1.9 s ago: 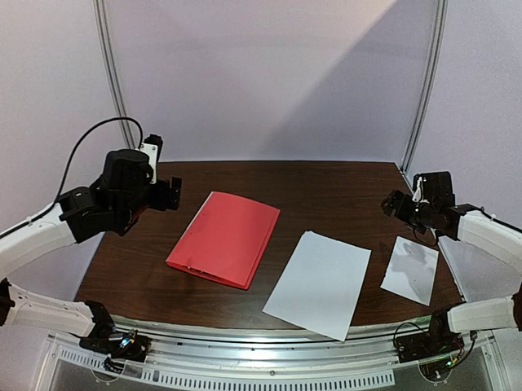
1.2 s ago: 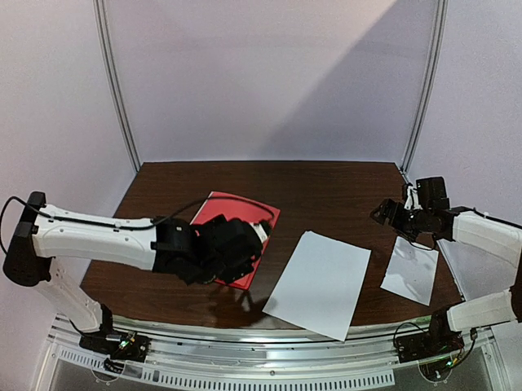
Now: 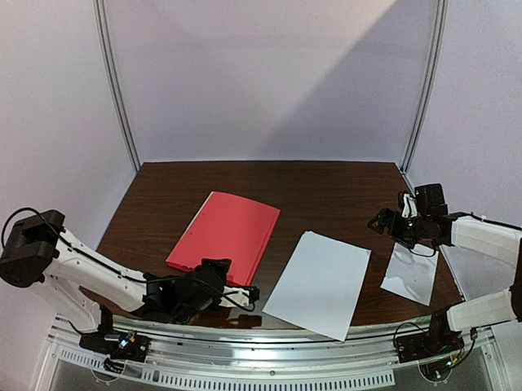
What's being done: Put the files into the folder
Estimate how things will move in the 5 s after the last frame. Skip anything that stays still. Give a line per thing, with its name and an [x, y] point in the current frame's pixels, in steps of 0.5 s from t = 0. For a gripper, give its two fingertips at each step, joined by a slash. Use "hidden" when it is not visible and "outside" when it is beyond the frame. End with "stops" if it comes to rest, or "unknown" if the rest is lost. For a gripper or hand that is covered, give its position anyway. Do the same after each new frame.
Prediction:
red folder: [225, 239] [226, 238] [228, 237] [240, 243] [218, 231] [210, 232] [209, 233] [224, 232] [240, 240] [241, 242] [236, 240]
robot's left gripper: [229, 260]/[229, 285] [229, 255]/[228, 276] [237, 253]/[237, 253] [212, 211]/[213, 212] [140, 208]/[148, 207] [105, 233]/[125, 219] [98, 230]/[116, 209] [163, 193]/[176, 187] [235, 204]/[254, 211] [270, 242]/[285, 256] [242, 230]/[258, 242]
robot's right gripper: [368, 224]/[390, 236] [368, 227]/[390, 238] [368, 228]/[390, 238] [367, 230]/[390, 241] [365, 233]/[388, 243] [364, 234]/[386, 244] [347, 224]/[368, 232] [270, 237]/[285, 234] [240, 234]/[250, 233] [249, 245]/[253, 245] [217, 207]/[219, 207]

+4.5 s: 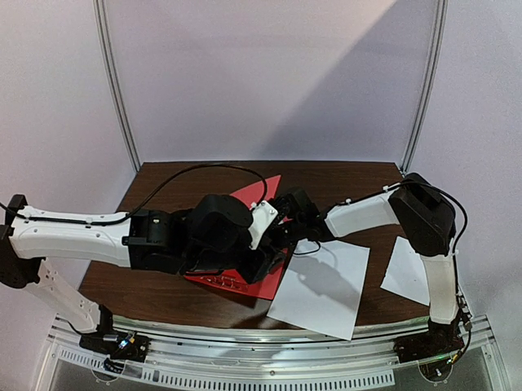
red folder: [241, 242] [236, 240] [228, 235] [210, 233] [200, 234] [197, 235] [201, 234] [203, 234] stops
robot's left gripper: [270, 242]/[285, 256] [242, 230]/[258, 242] [195, 219]/[213, 222] [175, 223]/[192, 222] [170, 232]/[186, 229] [173, 233]/[187, 230] [178, 217]/[193, 215] [177, 225]/[193, 224] [183, 231]/[198, 230] stops
robot's right gripper: [249, 245]/[253, 245] [217, 207]/[219, 207] [202, 217]/[207, 218] [203, 223]/[212, 224] [212, 215]/[227, 213] [252, 226]/[272, 221] [260, 236]/[281, 231] [284, 227]/[309, 222] [350, 244]/[379, 245] [359, 258]/[380, 269] [357, 292]/[379, 305]

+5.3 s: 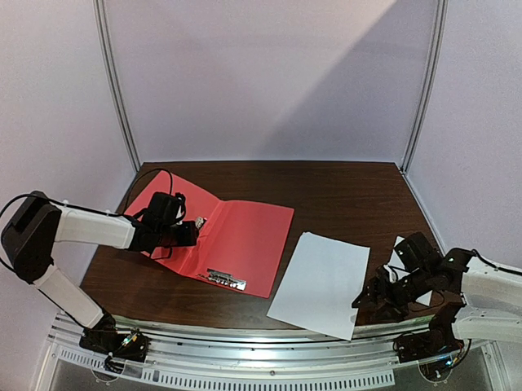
large stack of white paper: [321, 284] [321, 284] [321, 284] [321, 284] [328, 263] [337, 236] [309, 195] [281, 201] [259, 225] [250, 232] [245, 237]
robot's right gripper: [353, 306]/[372, 319] [343, 314]/[361, 326] [344, 327]/[361, 336] [344, 327]/[351, 331] [343, 316]/[344, 317] [337, 256]/[337, 256] [285, 165]/[285, 165] [283, 263]/[283, 263] [282, 254]/[282, 254] [274, 262]/[274, 262] [271, 267]/[271, 268]

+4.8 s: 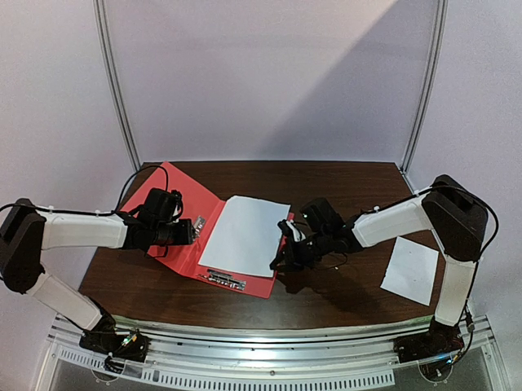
large stack of white paper: [245, 236] [244, 237] [242, 240] [241, 242] stops
robot's right gripper: [271, 267]/[272, 267] [271, 269]/[271, 269] [272, 279]/[272, 279] [270, 278]/[271, 278] [266, 277]/[266, 277] [265, 279]/[265, 279] [263, 279]/[266, 280] [265, 282]/[267, 283] [266, 284]/[266, 284] [269, 286]/[269, 286] [268, 273]/[271, 273]

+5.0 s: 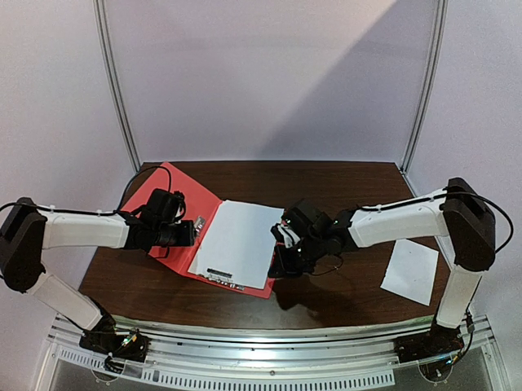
robot's left gripper: [182, 233]/[196, 233] [184, 223]/[199, 224] [187, 234]/[200, 234] [206, 261]/[215, 263] [211, 267]/[218, 269] [217, 267]/[223, 269] [225, 266]/[231, 268] [243, 260]/[251, 261] [221, 237]/[237, 240] [193, 267]/[213, 269] [203, 263]/[218, 262]
robot's right gripper: [269, 275]/[272, 275] [245, 252]/[249, 252] [225, 268]/[228, 267] [253, 254]/[256, 254] [258, 256]/[261, 256] [259, 258]/[262, 257] [262, 261]/[264, 261] [267, 263]/[270, 262] [261, 258]/[263, 258] stops

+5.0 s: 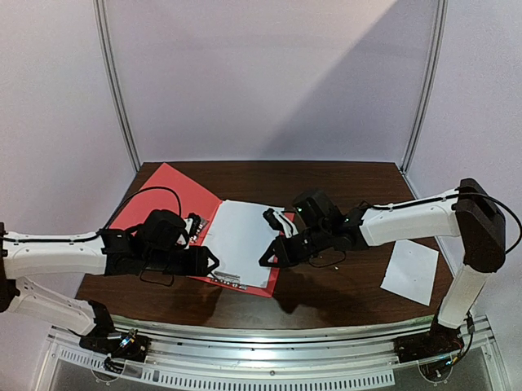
large stack of white paper: [239, 243] [239, 243] [239, 243] [239, 243] [239, 243] [239, 243] [243, 239] [246, 235] stops
robot's left gripper: [203, 263]/[218, 262] [207, 265]/[222, 265] [226, 265]/[240, 265] [214, 244]/[229, 244] [199, 273]/[212, 275] [207, 280]/[218, 283] [219, 277]/[227, 279] [229, 275]/[236, 276] stops
robot's right gripper: [261, 262]/[263, 262] [262, 263]/[264, 263] [265, 264]/[267, 264] [266, 269]/[272, 268] [258, 269]/[266, 267] [260, 270]/[268, 268] [262, 270]/[269, 268] [250, 259]/[259, 257] [243, 264]/[249, 262] [245, 265]/[249, 264] [248, 263]/[249, 263]

